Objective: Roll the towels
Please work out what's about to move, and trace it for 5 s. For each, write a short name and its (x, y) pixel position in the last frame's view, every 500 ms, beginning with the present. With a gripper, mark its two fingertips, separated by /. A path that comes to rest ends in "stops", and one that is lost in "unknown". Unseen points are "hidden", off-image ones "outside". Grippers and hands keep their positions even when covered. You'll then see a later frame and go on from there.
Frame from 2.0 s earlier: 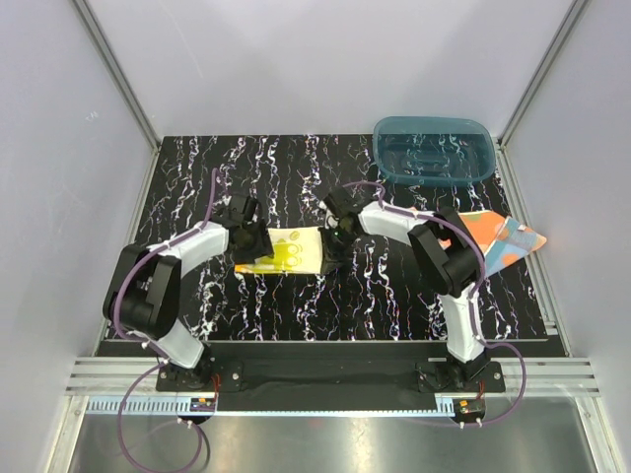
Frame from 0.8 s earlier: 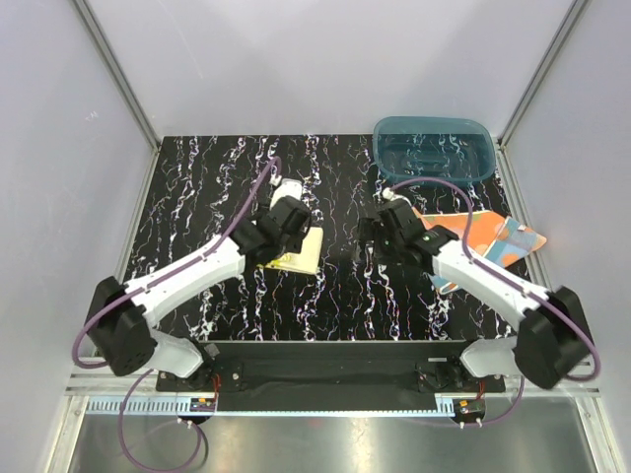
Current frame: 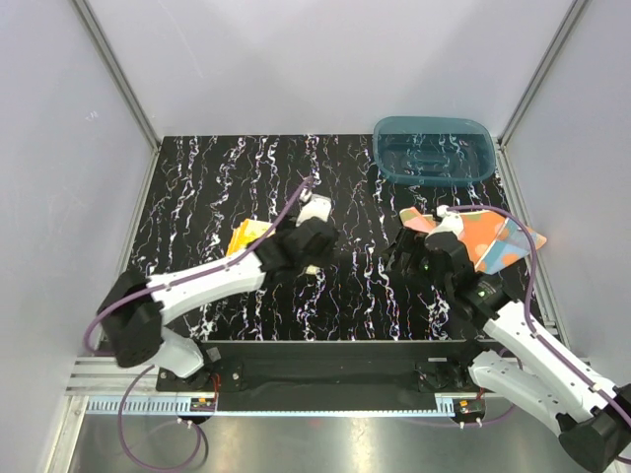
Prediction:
yellow and white towel: (277, 247) (277, 247) (277, 247) (277, 247) (275, 248) (273, 251) (276, 253) (286, 254) (302, 263) stops
robot's left gripper: (290, 239)/(324, 249) (307, 253)/(337, 265) (308, 266)/(329, 274) (307, 263)/(317, 266) (303, 273)/(303, 273) (304, 275)/(304, 275) (304, 274)/(304, 274) (310, 278)/(310, 278) (327, 284)/(327, 284) (322, 282)/(322, 282) (311, 281)/(311, 281)
robot's right gripper: (383, 253)/(413, 259) (393, 255)/(424, 261) (392, 257)/(424, 262) (386, 258)/(417, 263) (348, 236)/(378, 244) (310, 254)/(331, 265) (314, 250)/(318, 252) (325, 247)/(334, 249) (366, 221)/(390, 226) (362, 239)/(383, 243) (344, 249)/(353, 250)

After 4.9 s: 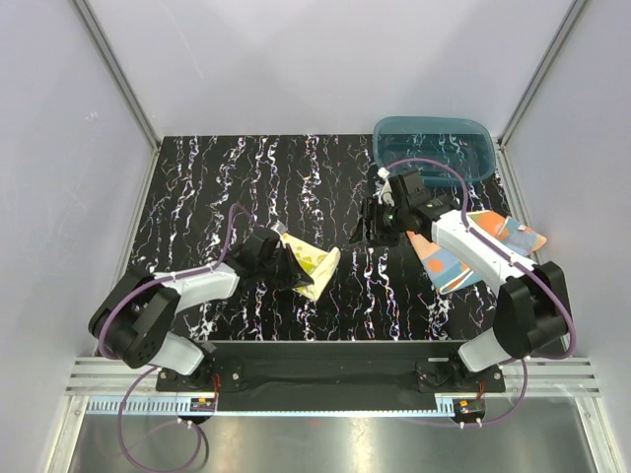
yellow and white towel: (306, 267) (302, 267) (301, 266) (298, 266) (294, 267) (288, 268) (286, 270) (287, 272) (285, 277) (297, 286) (309, 290)
robot's left gripper: (312, 281)/(312, 281) (307, 286)/(307, 286) (300, 288)/(309, 284) (296, 274)/(313, 275) (302, 276)/(318, 281) (298, 284)/(314, 290) (300, 289)/(316, 294) (306, 292)/(314, 295) (301, 298)/(304, 300) (313, 311)/(316, 313) (318, 306)/(320, 306)
robot's right gripper: (350, 243)/(366, 245) (323, 266)/(326, 266) (319, 271)/(320, 271) (314, 270)/(315, 270) (313, 270)/(314, 270) (311, 268)/(312, 268) (311, 267)/(314, 268) (313, 265)/(317, 266) (326, 260)/(331, 262) (351, 261)/(359, 263) (366, 260)/(378, 263)

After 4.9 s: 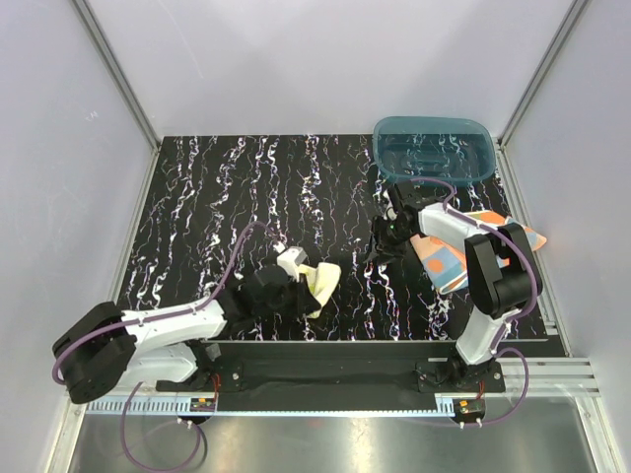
yellow and white towel: (309, 289) (309, 296) (309, 302) (304, 303) (297, 301) (293, 301) (301, 298) (310, 296) (316, 297) stops
robot's left gripper: (318, 305)/(320, 305) (321, 311)/(322, 310) (312, 321)/(314, 319) (309, 322)/(310, 320) (301, 319)/(302, 317) (301, 320)/(302, 317) (290, 318)/(300, 308) (304, 307)/(329, 314) (329, 306)/(351, 318) (326, 314)/(347, 325) (335, 317)/(337, 318)
robot's right gripper: (366, 260)/(377, 263) (364, 261)/(378, 264) (355, 261)/(367, 267) (332, 292)/(346, 295) (319, 307)/(335, 308) (307, 301)/(313, 302) (316, 296)/(319, 297) (332, 296)/(336, 296) (338, 298)/(342, 298) (340, 298)/(344, 298) (343, 295)/(350, 295)

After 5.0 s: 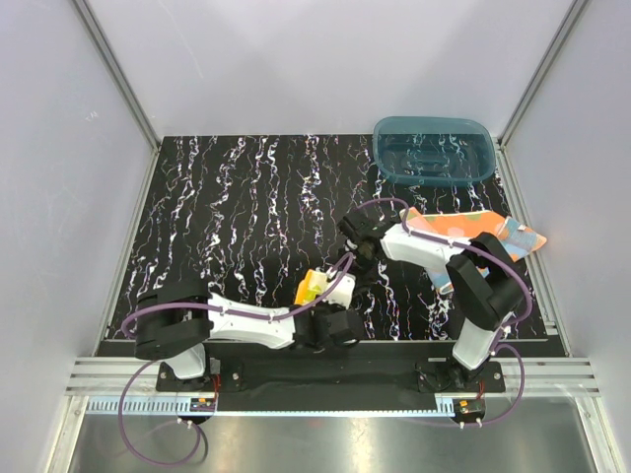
yellow and white towel: (319, 301) (320, 308) (300, 306) (290, 308) (287, 311) (292, 310) (332, 292) (319, 291) (310, 291) (305, 291) (302, 291)
robot's left gripper: (335, 317)/(337, 318) (327, 324)/(328, 324) (307, 322)/(308, 322) (301, 323)/(301, 322) (300, 325)/(300, 325) (299, 325)/(300, 325) (326, 300)/(327, 300) (308, 308)/(309, 308) (305, 307)/(306, 307) stops
robot's right gripper: (343, 295)/(350, 295) (358, 282)/(366, 283) (345, 278)/(365, 280) (317, 297)/(332, 299) (299, 297)/(311, 299) (307, 297)/(307, 297) (355, 288)/(355, 288) (376, 280)/(398, 284) (340, 278)/(355, 282) (318, 286)/(328, 290) (307, 282)/(317, 287)

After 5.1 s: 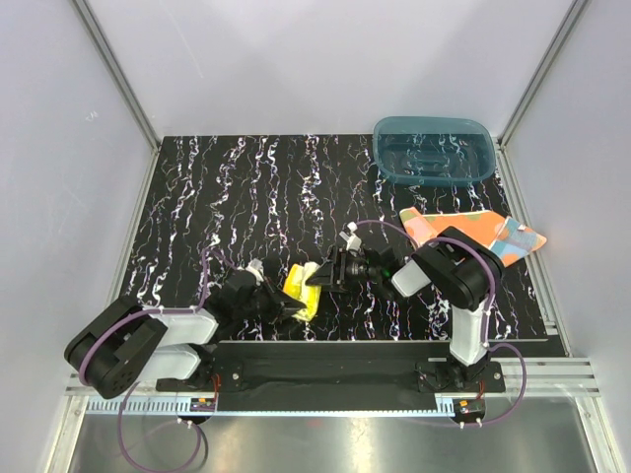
yellow and white towel: (302, 291) (308, 289) (321, 285) (326, 286) (326, 287) (329, 288) (327, 286) (320, 285) (313, 284) (309, 284) (301, 283)
robot's left gripper: (303, 307)/(303, 307) (301, 306)/(308, 301) (310, 295)/(329, 301) (318, 302)/(337, 313) (329, 308)/(331, 309) (322, 306)/(324, 307) (319, 305)/(321, 305) (317, 304)/(319, 302) (311, 303)/(312, 302) (308, 303)/(309, 302) (306, 302)/(306, 300)
robot's right gripper: (307, 283)/(315, 287) (315, 283)/(318, 284) (334, 280)/(337, 281) (337, 284)/(340, 284) (338, 285)/(341, 286) (340, 282)/(353, 286) (339, 264)/(363, 270) (330, 273)/(346, 279) (314, 290)/(328, 293) (309, 286)/(320, 288) (303, 285)/(306, 286)

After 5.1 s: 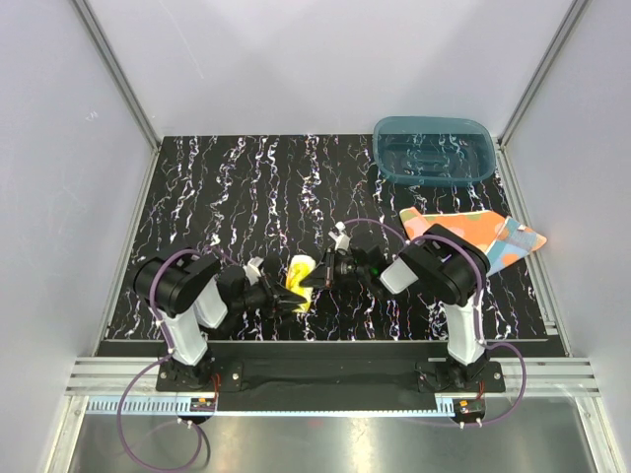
yellow and white towel: (300, 283) (308, 262) (336, 222) (372, 182) (397, 154) (397, 157) stops
robot's left gripper: (305, 301)/(306, 299) (298, 303)/(305, 291) (274, 279)/(290, 273) (258, 279)/(278, 276) stops
robot's right gripper: (302, 285)/(303, 285) (303, 276)/(303, 276) (350, 202)/(350, 202) (400, 135)/(400, 135) (400, 166)/(400, 166) (399, 160)/(417, 163) (401, 162)/(424, 164) (406, 151)/(430, 153) (415, 168)/(434, 173) (439, 234)/(463, 245) (439, 260)/(462, 273)

